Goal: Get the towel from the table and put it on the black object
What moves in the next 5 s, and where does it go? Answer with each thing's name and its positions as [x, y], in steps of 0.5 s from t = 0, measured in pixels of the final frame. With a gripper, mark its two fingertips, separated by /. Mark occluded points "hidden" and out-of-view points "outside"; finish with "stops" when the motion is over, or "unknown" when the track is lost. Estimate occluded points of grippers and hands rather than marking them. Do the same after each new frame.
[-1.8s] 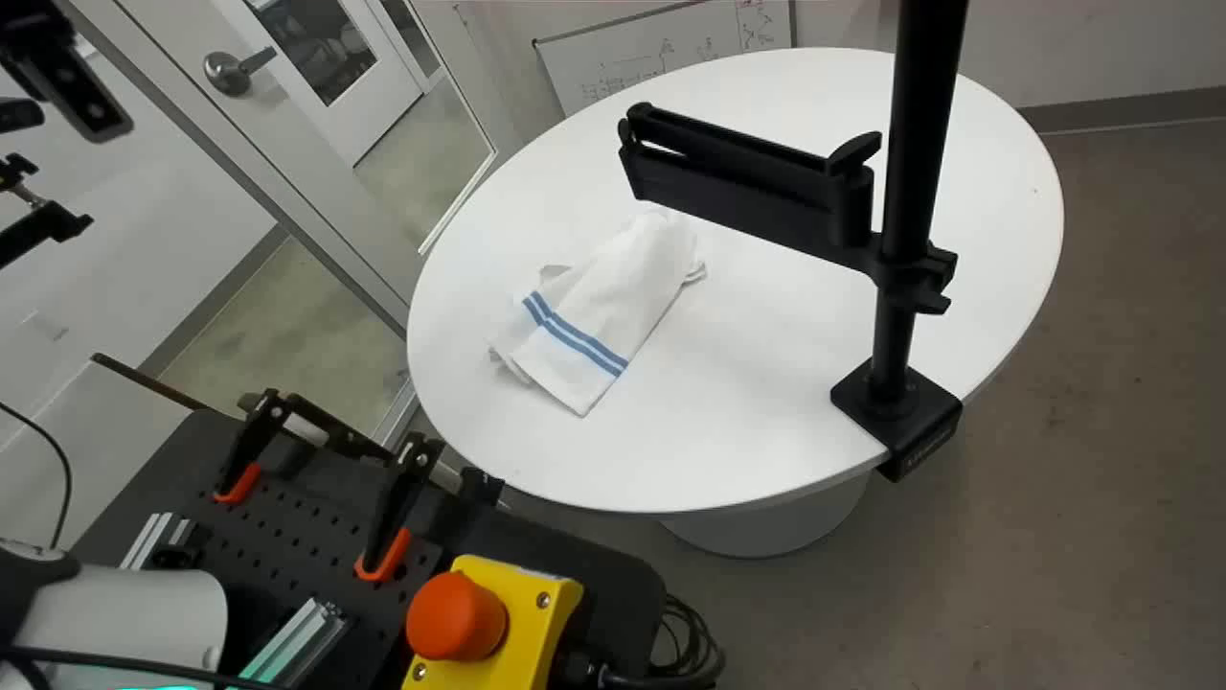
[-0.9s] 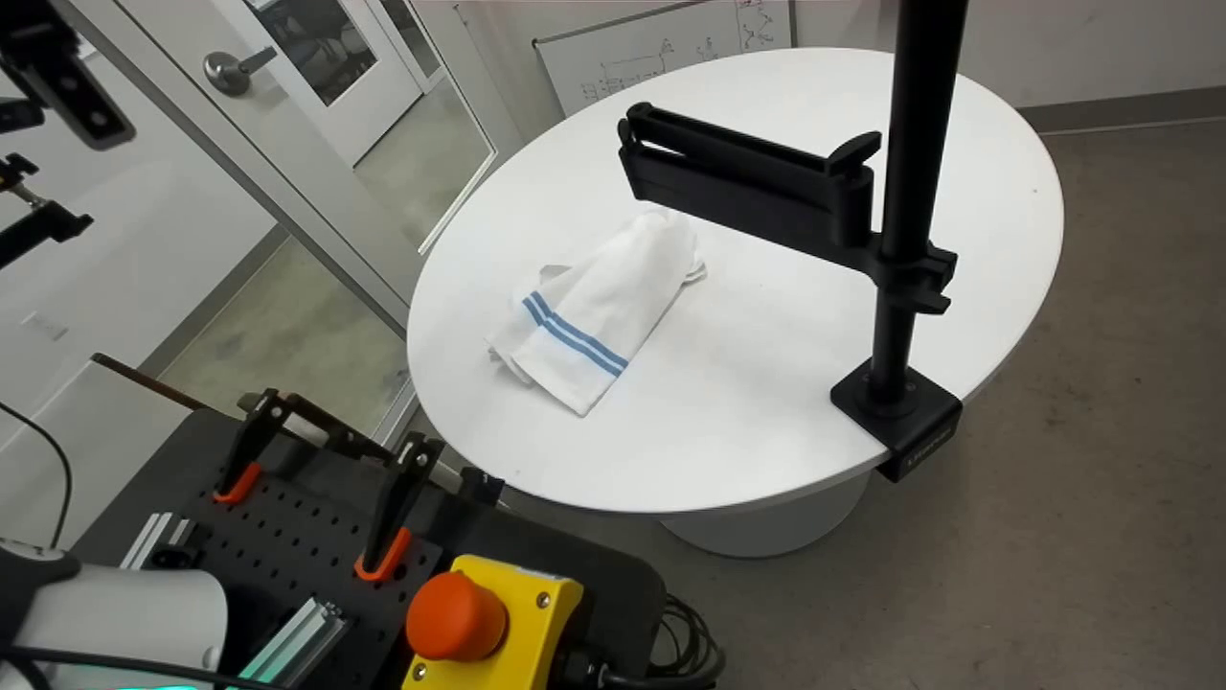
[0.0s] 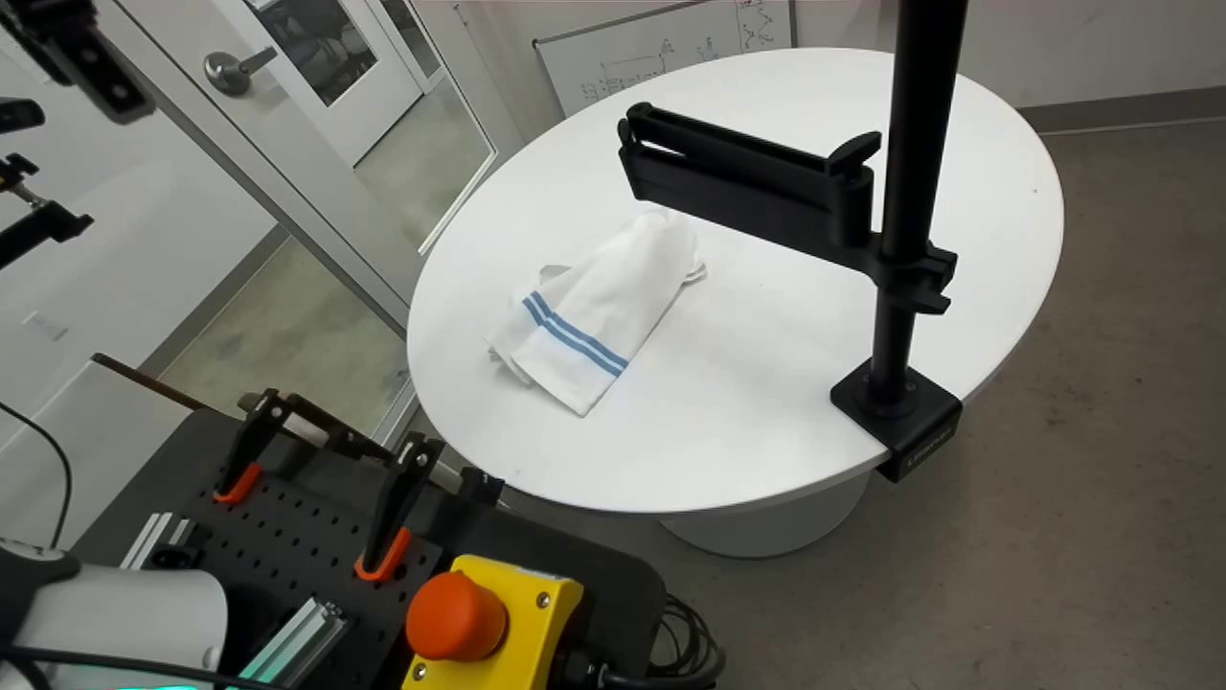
white towel with blue stripes: [598, 310] [598, 310] [598, 310] [598, 310] [598, 310] [598, 310] [598, 310] [598, 310] [594, 310] [581, 308] [568, 306]
gripper: [140, 120]/[90, 83] [314, 77]/[255, 49] [468, 144]/[409, 124] [547, 183]/[492, 169] [603, 205]/[555, 191] [584, 235]/[541, 224] [599, 258]/[557, 248] [621, 255]/[582, 247] [628, 267]/[606, 261] [619, 264]/[617, 263] [584, 256]/[582, 255]

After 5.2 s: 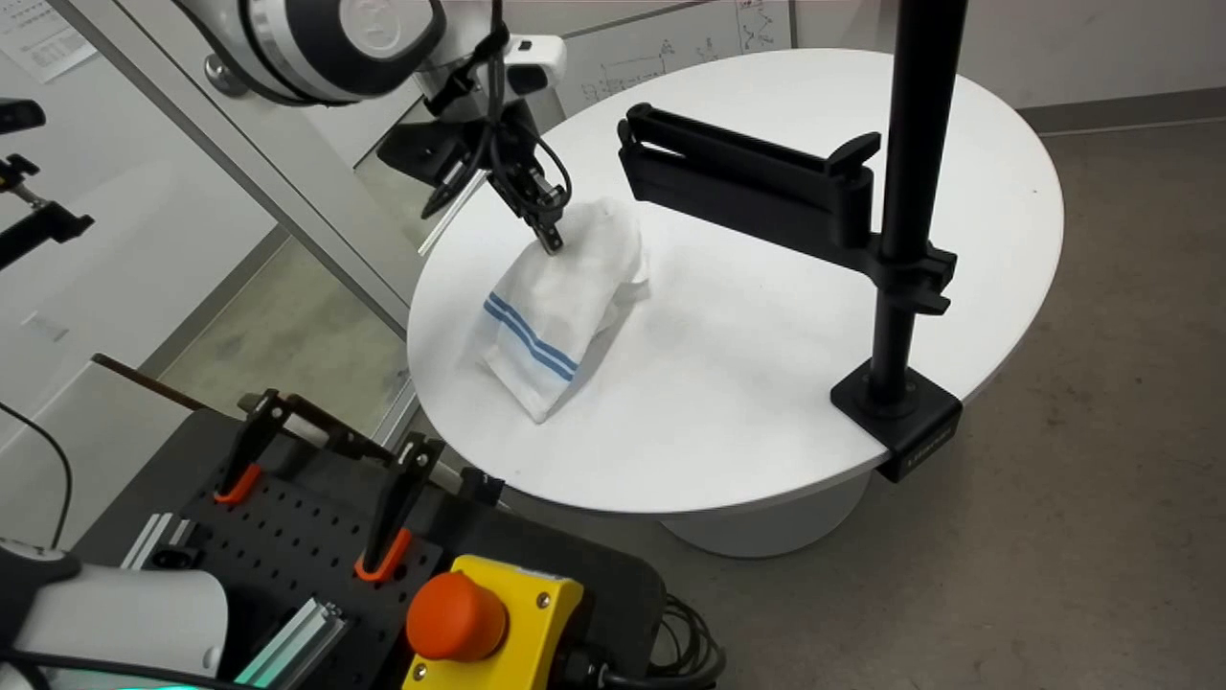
white towel with blue stripes: [563, 305] [515, 258] [481, 161] [471, 102] [513, 79] [605, 71] [663, 77] [713, 84] [712, 109] [703, 124] [699, 130]
gripper: [558, 249]/[556, 248] [485, 211]/[482, 210] [416, 77]/[413, 75] outside outside outside outside outside outside outside [672, 7]/outside

